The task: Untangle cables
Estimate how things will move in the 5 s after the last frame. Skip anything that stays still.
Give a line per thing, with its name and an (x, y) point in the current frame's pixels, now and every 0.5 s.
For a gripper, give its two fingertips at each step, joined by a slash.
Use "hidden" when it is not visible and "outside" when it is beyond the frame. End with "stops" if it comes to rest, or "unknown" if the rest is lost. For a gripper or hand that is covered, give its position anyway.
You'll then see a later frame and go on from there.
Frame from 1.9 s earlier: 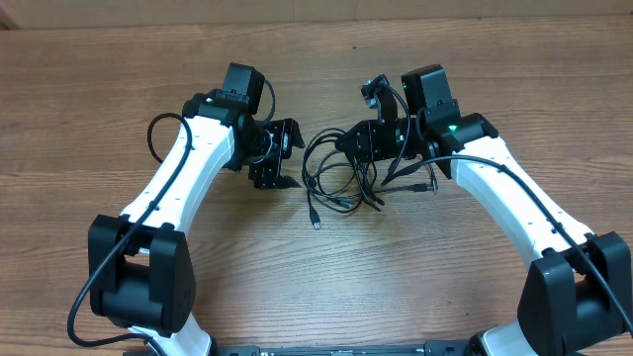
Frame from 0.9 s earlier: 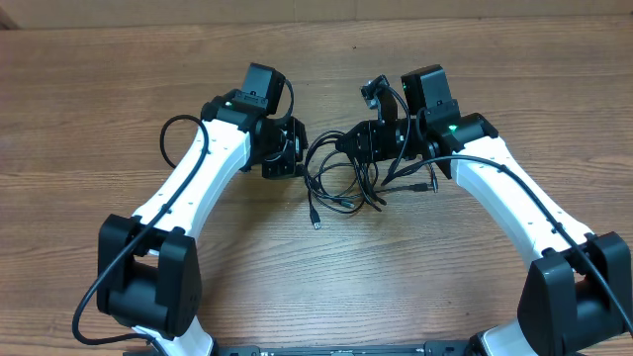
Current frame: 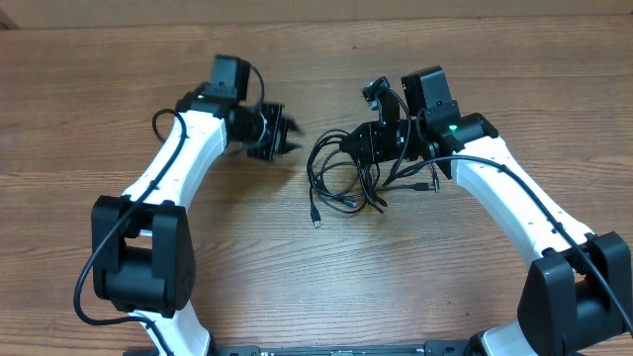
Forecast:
short black USB cable: (331, 178) (319, 190) (313, 187) (309, 186) (309, 185) (311, 184) (311, 184) (310, 179) (293, 135) (304, 145) (308, 147)
black cable with dark plugs: (352, 172) (346, 185) (342, 179) (339, 176) (340, 173) (342, 171) (342, 169) (344, 168) (353, 163) stops
black cable with silver plug: (358, 175) (353, 187) (349, 181) (346, 178) (348, 176) (349, 174) (349, 172) (351, 171) (363, 170) stops
robot's left gripper: (302, 142)/(304, 131) (308, 119)/(325, 95) (307, 135)/(328, 128) (285, 139)/(320, 138) (310, 131)/(328, 147) (320, 126)/(328, 144) (337, 130)/(342, 149) (328, 120)/(329, 120) (251, 93)/(251, 93) (237, 134)/(250, 93) (286, 141)/(292, 93)
robot's right gripper: (343, 147)/(343, 147) (330, 173)/(330, 173) (334, 160)/(334, 160) (334, 161)/(334, 161) (339, 153)/(339, 153) (343, 148)/(343, 148) (342, 141)/(342, 141) (342, 143)/(342, 143) (384, 145)/(384, 145) (370, 144)/(370, 144) (364, 137)/(364, 137)

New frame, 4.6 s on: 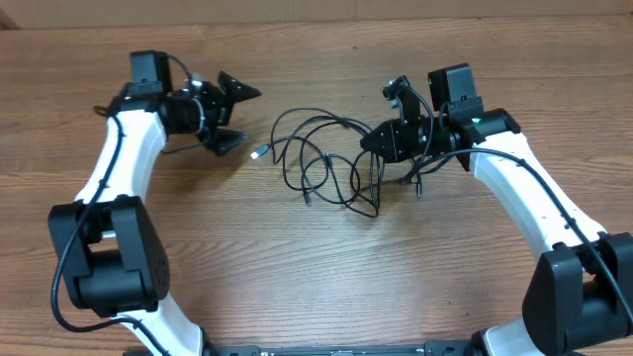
short black USB cable: (307, 147) (309, 146) (308, 146) (308, 152) (306, 157) (296, 161) (288, 169) (279, 174) (273, 173) stops
black cable with dark plugs: (348, 163) (349, 161) (349, 161) (348, 165) (344, 167) (331, 163) (323, 162) (316, 164) stops
black cable with silver plug: (358, 169) (360, 166) (360, 166) (357, 169) (352, 170) (343, 165) (337, 164) (333, 164) stops
robot's left gripper: (247, 134)/(260, 94) (289, 142)/(293, 91) (313, 118)/(319, 70) (341, 147)/(354, 110) (330, 129)/(330, 129) (305, 123)/(307, 119) (291, 147)/(317, 115) (244, 183)/(273, 147) (239, 177)/(276, 150) (206, 164)/(257, 145) (207, 209)/(255, 194)
robot's right gripper: (364, 143)/(364, 143) (364, 138)/(364, 138) (364, 136)/(364, 136) (359, 147)/(359, 147) (346, 157)/(347, 156) (355, 164)/(365, 161) (333, 172)/(345, 166) (333, 172)/(349, 165) (333, 173)/(351, 166) (337, 174)/(356, 166) (340, 176)/(360, 168)

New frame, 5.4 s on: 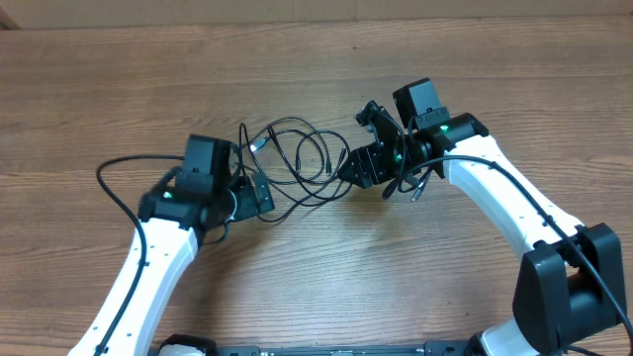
short black USB cable: (269, 175) (269, 175) (267, 178) (266, 179) (264, 181) (263, 182) (265, 159) (233, 116) (193, 69) (216, 77) (252, 64)
black cable with dark plugs: (312, 166) (312, 166) (313, 167) (314, 168) (314, 169) (316, 169) (340, 154) (373, 148) (408, 144) (399, 153) (398, 151)
black cable with silver plug: (331, 163) (332, 163) (334, 162) (336, 162) (338, 162) (339, 162) (370, 153) (415, 149) (461, 147) stops
robot's left gripper: (222, 210)/(267, 194) (246, 197)/(268, 189) (263, 202)/(263, 202) (261, 196)/(261, 196) (259, 204)/(259, 204) (259, 206)/(259, 206) (246, 168)/(246, 168) (203, 93)/(203, 93) (164, 15)/(164, 15) outside outside
robot's right gripper: (342, 175)/(363, 167) (342, 175)/(364, 167) (333, 195)/(354, 181) (302, 200)/(313, 170) (282, 207)/(297, 182) (285, 206)/(287, 203) (366, 154)/(366, 154) (474, 153)/(477, 154) (459, 139)/(496, 159) stops

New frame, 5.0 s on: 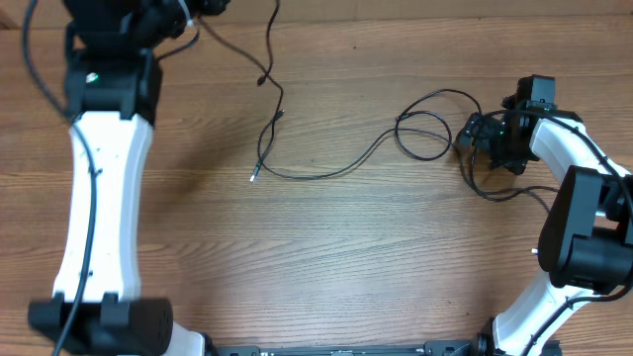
short black USB cable: (252, 64) (277, 27) (284, 45) (262, 64) (213, 95) (157, 94) (96, 72) (57, 69) (62, 54) (74, 38) (76, 71)
black cable with dark plugs: (398, 151) (404, 141) stops
robot's left gripper: outside outside outside outside (204, 22)/(204, 22) (196, 51)/(196, 51) outside (61, 38)/(61, 38) (99, 7)/(99, 7) outside (21, 38)/(21, 38)

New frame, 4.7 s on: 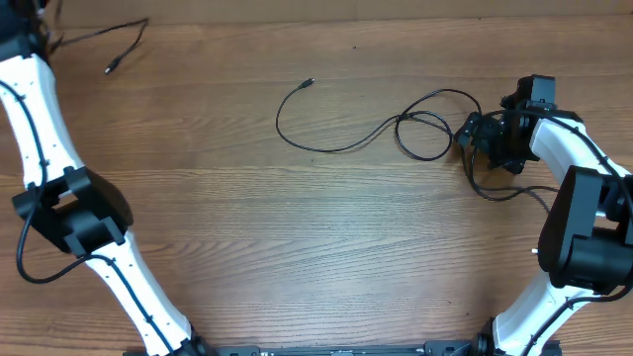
short black USB cable: (84, 38) (71, 94) (71, 93) (76, 102) (81, 115) stops
robot's left gripper: outside (52, 59)/(54, 55) (56, 55)/(68, 13) (87, 117)/(100, 70) (148, 95)/(168, 55) (131, 52)/(175, 19) (187, 53)/(249, 33) (208, 57)/(271, 40) (224, 90)/(282, 70) (243, 101)/(299, 79) (285, 110)/(333, 84)

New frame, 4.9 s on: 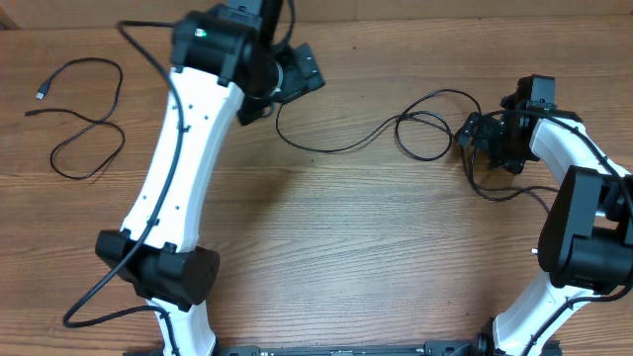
black cable with dark plugs: (405, 139) (405, 139) (398, 137) (398, 121) (384, 108) (380, 112) (377, 117) (370, 122) (367, 123) (364, 129) (362, 136)
black cable with silver plug: (461, 147) (461, 147) (459, 151) (461, 149) (447, 138) (434, 149) (422, 157) (410, 167) (405, 170) (399, 177) (393, 185)
robot's left gripper: (273, 109)/(321, 82) (295, 125)/(342, 101) (278, 142)/(326, 121) (275, 137)/(323, 116) (299, 133)/(345, 105) (370, 118)/(401, 69) (382, 108)/(402, 60) (387, 103)/(402, 68) (389, 99)/(400, 73) (392, 86)/(392, 86) (372, 90)/(372, 90)
robot's right gripper: (457, 138)/(493, 158) (441, 134)/(473, 156) (448, 152)/(448, 152) (460, 108)/(460, 108) (454, 93)/(454, 93) (438, 100)/(438, 100) (424, 109)/(425, 109) (412, 118)/(412, 118) (408, 120)/(408, 120) (407, 119)/(411, 122) (422, 112)/(461, 122)

